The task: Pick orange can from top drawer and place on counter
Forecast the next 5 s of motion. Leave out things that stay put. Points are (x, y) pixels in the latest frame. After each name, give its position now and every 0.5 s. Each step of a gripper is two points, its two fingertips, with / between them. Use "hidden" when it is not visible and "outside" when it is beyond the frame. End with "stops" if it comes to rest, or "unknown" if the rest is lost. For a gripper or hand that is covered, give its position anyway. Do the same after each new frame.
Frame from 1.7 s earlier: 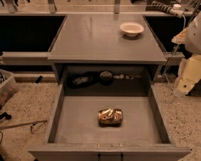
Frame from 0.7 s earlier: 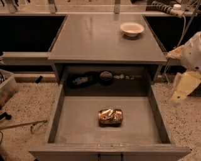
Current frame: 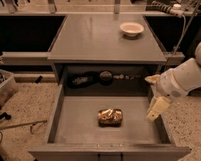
orange can: (111, 117) (111, 117) (111, 117) (111, 117) (111, 117) (111, 117) (111, 117) (111, 115) (112, 114) stops
robot gripper with yellowish fingers: (148, 119)/(145, 79) (142, 124)/(139, 84) (131, 130)/(131, 92) (121, 135)/(123, 99) (117, 136)/(118, 99) (112, 136)/(113, 100) (108, 135)/(110, 99) (107, 131)/(109, 97) (107, 127)/(110, 98) (107, 123)/(109, 101) (106, 120)/(109, 104)

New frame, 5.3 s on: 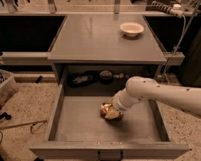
orange can: (112, 111) (109, 96) (105, 79) (107, 73) (104, 64) (102, 50) (100, 34) (100, 32) (99, 37) (97, 40) (96, 42)
robot gripper with yellowish fingers: (106, 118)/(108, 104) (104, 104)/(106, 89) (100, 87)/(102, 70) (101, 82)/(103, 64) (99, 73)/(101, 55) (97, 59)/(98, 42) (95, 42)/(96, 26) (95, 40)/(97, 26) (94, 45)/(96, 31) (93, 48)/(95, 34) (92, 49)/(94, 35)

